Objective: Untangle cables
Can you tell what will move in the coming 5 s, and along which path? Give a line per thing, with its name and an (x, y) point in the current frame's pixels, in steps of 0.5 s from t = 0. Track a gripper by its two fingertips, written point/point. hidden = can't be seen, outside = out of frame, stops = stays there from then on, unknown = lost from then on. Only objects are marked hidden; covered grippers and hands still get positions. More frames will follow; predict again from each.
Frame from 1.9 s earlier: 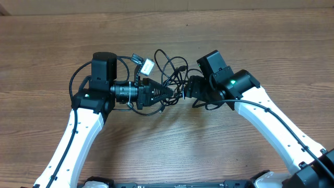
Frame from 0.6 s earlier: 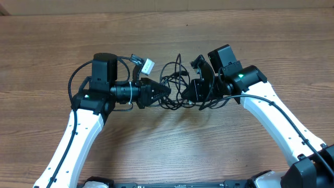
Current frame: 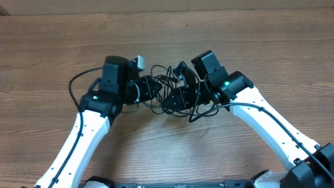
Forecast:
tangled black cables: (167, 94) (174, 97) (183, 94) (189, 98) (195, 103) (197, 103) (198, 103) (205, 104) (213, 103) (218, 96) (212, 95)
robot's left gripper: (162, 87)/(162, 87) (173, 93)/(173, 93) (179, 100)/(180, 100) (172, 100)/(175, 101) (156, 99)/(162, 98) (134, 105)/(157, 95) (162, 99)/(178, 83) (182, 94)/(182, 94) (148, 74)/(148, 74) (90, 79)/(90, 79) (58, 94)/(58, 94)
robot's right gripper: (164, 104)/(170, 101) (175, 98)/(186, 98) (194, 92)/(210, 96) (184, 90)/(206, 94) (178, 92)/(199, 88) (178, 92)/(191, 89) (188, 96)/(205, 96) (192, 97)/(208, 97) (218, 91)/(218, 91) (248, 88)/(248, 88) (268, 91)/(268, 91)

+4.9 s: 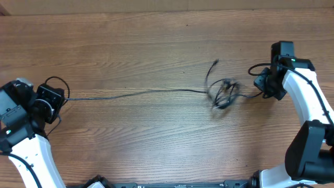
tangled black cables: (214, 93) (206, 101) (206, 100) (205, 100) (205, 100) (204, 99) (196, 95) (178, 98) (166, 103) (165, 107) (169, 109)
robot's left gripper: (61, 92)/(61, 91) (63, 104)/(63, 103) (81, 105)/(89, 83) (138, 78)/(153, 62) (186, 82)/(196, 68) (195, 88)/(200, 82) (187, 71)/(187, 71) (165, 74)/(165, 74) (159, 78)/(159, 78) (156, 88)/(156, 88) (165, 89)/(165, 89)
robot's right gripper: (265, 90)/(265, 90) (257, 88)/(260, 90) (232, 85)/(244, 92) (230, 87)/(244, 95) (230, 85)/(244, 94) (228, 96)/(242, 104) (230, 95)/(245, 104) (207, 100)/(223, 107) (182, 107)/(196, 110) (179, 112)/(189, 117) (184, 118)/(184, 118)

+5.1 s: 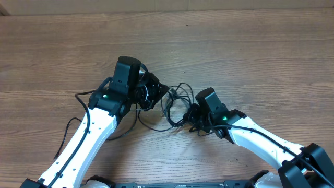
tangled black cables: (171, 109) (175, 106) (168, 111) (162, 117) (161, 119) (161, 121) (159, 118) (160, 117) (159, 117) (157, 117) (156, 117)
robot's left gripper: (167, 88)/(167, 88) (154, 95)/(154, 95) (151, 96)/(151, 95) (159, 102)/(166, 93) (156, 107)/(170, 88) (155, 110)/(170, 90) (152, 112)/(165, 91) (161, 120)/(172, 96) (159, 118)/(166, 99) (156, 107)/(156, 106) (148, 105)/(148, 105)
robot's right gripper: (186, 117)/(187, 117) (206, 113)/(207, 113) (179, 113)/(179, 113) (177, 109)/(177, 109) (171, 117)/(171, 117) (170, 123)/(170, 123) (170, 118)/(170, 118) (170, 117)/(170, 117) (170, 123)/(170, 123) (170, 122)/(170, 122) (174, 118)/(176, 117)

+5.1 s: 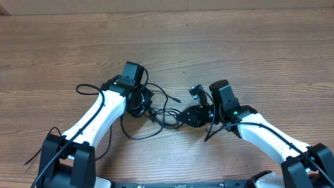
robot's left gripper: (149, 105)/(149, 105) (150, 105)/(150, 105) (150, 105)/(150, 105) (150, 107)/(151, 106) (150, 107)/(151, 105) (145, 113)/(153, 99) (147, 109)/(151, 102) (151, 113)/(157, 104) (154, 112)/(157, 108) (157, 114)/(158, 113) (158, 113)/(158, 113)
robot's right gripper: (180, 117)/(182, 117) (192, 116)/(203, 115) (174, 131)/(187, 116) (169, 123)/(182, 106) (177, 116)/(177, 116) (173, 119)/(173, 119) (171, 122)/(171, 122) (170, 122)/(170, 122) (169, 123)/(169, 123) (168, 125)/(168, 125) (165, 122)/(165, 122)

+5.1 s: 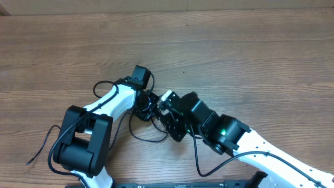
tangled black cables: (156, 119) (162, 118) (166, 118) (167, 120) (167, 120) (164, 120) stops
robot's left gripper: (158, 113)/(158, 113) (158, 113)/(158, 113) (157, 113)/(157, 113) (157, 112)/(157, 112) (155, 113)/(158, 109) (138, 96)/(159, 84) (128, 96)/(152, 87) (114, 112)/(142, 100) (146, 134)/(161, 114) (176, 137)/(182, 123) (174, 142)/(181, 127)
robot's right gripper: (163, 119)/(163, 119) (186, 91)/(186, 91) (185, 106)/(199, 105) (188, 114)/(202, 113) (188, 118)/(209, 116) (187, 112)/(210, 113) stops

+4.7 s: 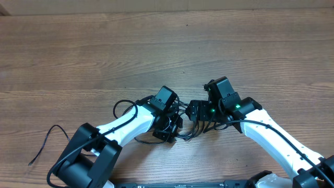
tangled black cables: (164, 120) (164, 120) (159, 117) (155, 115) (150, 116) (135, 113) (133, 109) (140, 114) (137, 112) (134, 110) (134, 110)
robot's left gripper: (176, 139)/(181, 128) (176, 138)/(179, 131) (171, 131)/(171, 131) (164, 131)/(164, 131) (159, 131)/(159, 130) (136, 125)/(136, 125) (130, 110)/(130, 110) (135, 100)/(137, 99) (135, 115)/(144, 106) (156, 137)/(162, 120) (157, 136)/(160, 122)
robot's right gripper: (188, 112)/(210, 113) (188, 112)/(210, 113) (188, 112)/(210, 113) (188, 112)/(210, 113) (188, 112)/(210, 113) (183, 111)/(204, 112) (174, 107)/(192, 117) (176, 110)/(192, 121) (185, 114)/(204, 127) (199, 119)/(220, 132) (204, 119)/(226, 132)

